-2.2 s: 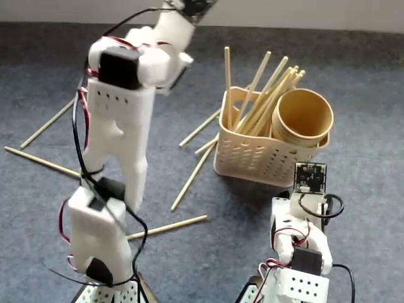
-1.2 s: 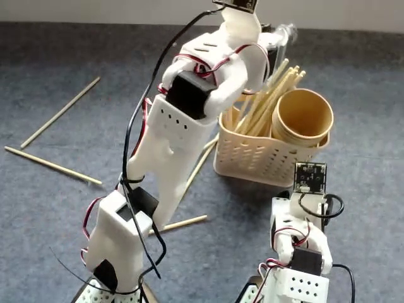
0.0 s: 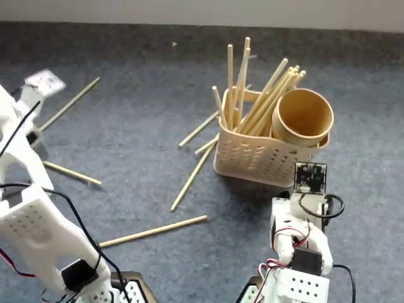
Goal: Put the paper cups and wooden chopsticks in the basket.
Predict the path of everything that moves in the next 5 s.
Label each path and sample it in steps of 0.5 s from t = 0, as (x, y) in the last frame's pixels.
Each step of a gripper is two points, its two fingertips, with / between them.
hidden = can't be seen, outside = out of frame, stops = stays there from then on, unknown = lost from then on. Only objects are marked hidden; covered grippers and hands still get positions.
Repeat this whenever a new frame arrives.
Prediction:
wooden chopstick: (61, 112) (63, 110) (72, 101) (75, 99) (75, 98) (86, 106) (100, 116) (108, 122) (108, 119) stops
wooden chopstick: (53, 165) (56, 158) (60, 152) (60, 150) (59, 150) (58, 152) (56, 155) (55, 156) (57, 153) (59, 150) (63, 147)
left gripper: (27, 140)/(45, 158) (27, 140)/(42, 157) (29, 131)/(39, 140) (24, 109)/(32, 116) (40, 101)/(55, 113) (50, 116)/(66, 130) (58, 137)/(72, 152) (66, 150)/(79, 165) (72, 151)/(86, 168) (78, 153)/(93, 170) (60, 144)/(75, 160)

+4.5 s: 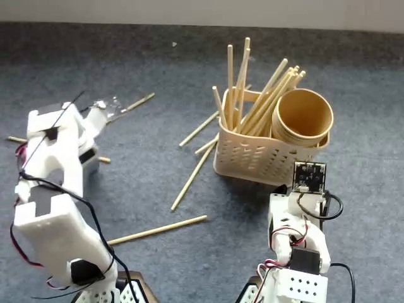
wooden chopstick: (108, 117) (108, 117) (108, 117) (108, 114) (107, 109) (107, 107) (107, 107) (102, 121) (94, 138) (92, 145) (92, 145)
wooden chopstick: (59, 150) (63, 147) (66, 145) (67, 133) (70, 121) (71, 118) (71, 118) (68, 132) (66, 150) (64, 157) (65, 158)
left gripper: (78, 153)/(93, 170) (60, 144)/(75, 160) (49, 138)/(64, 154) (61, 129)/(74, 144) (66, 117)/(76, 130) (70, 108)/(82, 120) (76, 96)/(91, 109) (67, 107)/(84, 122) (54, 124)/(72, 141) (57, 142)/(75, 160) (66, 150)/(79, 162)

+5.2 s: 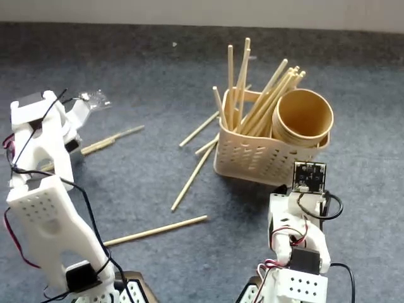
wooden chopstick: (92, 145) (106, 94) (154, 33) (240, 37) (268, 46) (265, 62) (262, 78) (261, 84) stops
wooden chopstick: (65, 159) (86, 114) (146, 56) (243, 51) (268, 54) (269, 64) (269, 74) (269, 78) stops
left gripper: (69, 150)/(78, 159) (91, 101)/(99, 107) (155, 38)/(167, 42) (241, 33)/(253, 35) (268, 48)/(279, 50) (197, 47)/(213, 50) (126, 46)/(146, 49) (111, 137)/(126, 148) (125, 203)/(134, 219) (134, 214)/(141, 226) (143, 224)/(148, 233)

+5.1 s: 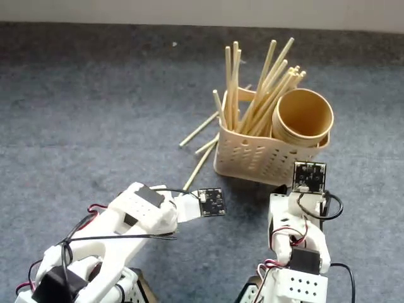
wooden chopstick: hidden (163, 157) (196, 93) (260, 44) (268, 60) (262, 92) (261, 98) stops
wooden chopstick: (199, 165) (198, 147) (198, 147) hidden hidden (198, 147) stops
wooden chopstick: (215, 115) (215, 114) (213, 114) hidden hidden (213, 114) (213, 114) (213, 114) (186, 115) (172, 89) (165, 57)
wooden chopstick: (235, 128) (230, 120) (227, 112) (227, 112) (227, 112) (227, 112) (227, 112) (227, 112) (226, 112) (226, 114) (226, 116)
left gripper: (145, 226)/(149, 234) (158, 158)/(163, 165) (189, 93)/(199, 100) (262, 29)/(275, 34) (224, 26)/(243, 29) (159, 37)/(184, 40) (152, 112)/(168, 127) (178, 126)/(189, 145) (165, 123)/(172, 131) (160, 95)/(169, 100) (160, 61)/(172, 65)

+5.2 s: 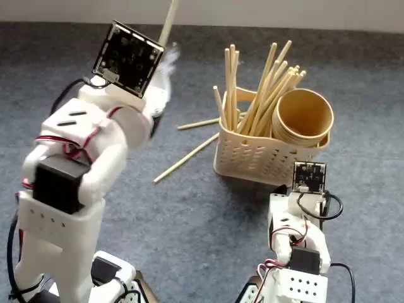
wooden chopstick: (261, 86) (261, 86) (261, 86) (260, 87) (257, 87) (253, 87) (252, 89) (257, 93) (262, 98) (260, 96) (258, 95)
wooden chopstick: (268, 81) (268, 81) (268, 81) (266, 80) (265, 80) (262, 78) (262, 81) (264, 90) (267, 98) stops
wooden chopstick: (162, 44) (256, 51) (259, 56) (244, 70) (236, 79) (238, 78) (243, 81) (254, 89) (264, 98) stops
wooden chopstick: (234, 87) hidden hidden hidden (233, 88) (233, 86) (240, 91) (258, 106) (276, 121) stops
wooden chopstick: (232, 93) hidden hidden hidden (231, 92) (231, 89) (239, 94) (260, 111) (282, 128) stops
stack of brown paper cups: (302, 121) (302, 121) (302, 121) (302, 121) (301, 119) (299, 116) (300, 114) (304, 112) (309, 110) stops
left gripper: (160, 47)/(174, 51) (252, 62)/(265, 61) (251, 68)/(270, 67) (179, 87)/(197, 90) (144, 106)/(161, 113) (165, 123)/(179, 136) (174, 132)/(186, 149) (165, 131)/(178, 147) (155, 129)/(169, 144) (154, 149)/(167, 166) (155, 160)/(167, 177)

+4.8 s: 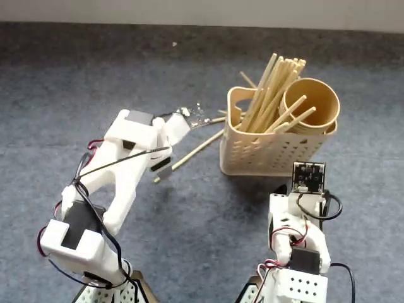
wooden chopstick: (198, 149) (200, 149) (203, 146) (190, 91) (210, 46) (285, 58) (275, 59) (272, 63) (267, 82) (262, 97) (262, 97)
left gripper: (153, 162)/(165, 179) (159, 161)/(168, 175) (164, 161)/(169, 170) (169, 105)/(177, 111) (206, 64)/(217, 67) (272, 88)/(284, 92) (262, 86)/(273, 91) (246, 86)/(260, 92) (185, 66)/(210, 73) (131, 67)/(162, 73) (110, 131)/(131, 133)
right gripper: (283, 186)/(293, 187) (283, 186)/(293, 187) (283, 186)/(293, 187) (283, 186)/(293, 187) (283, 186)/(293, 187) (283, 186)/(293, 187) (283, 186)/(293, 187) (288, 185)/(298, 187) (313, 180)/(322, 183) (339, 163)/(349, 167) (366, 114)/(380, 116)

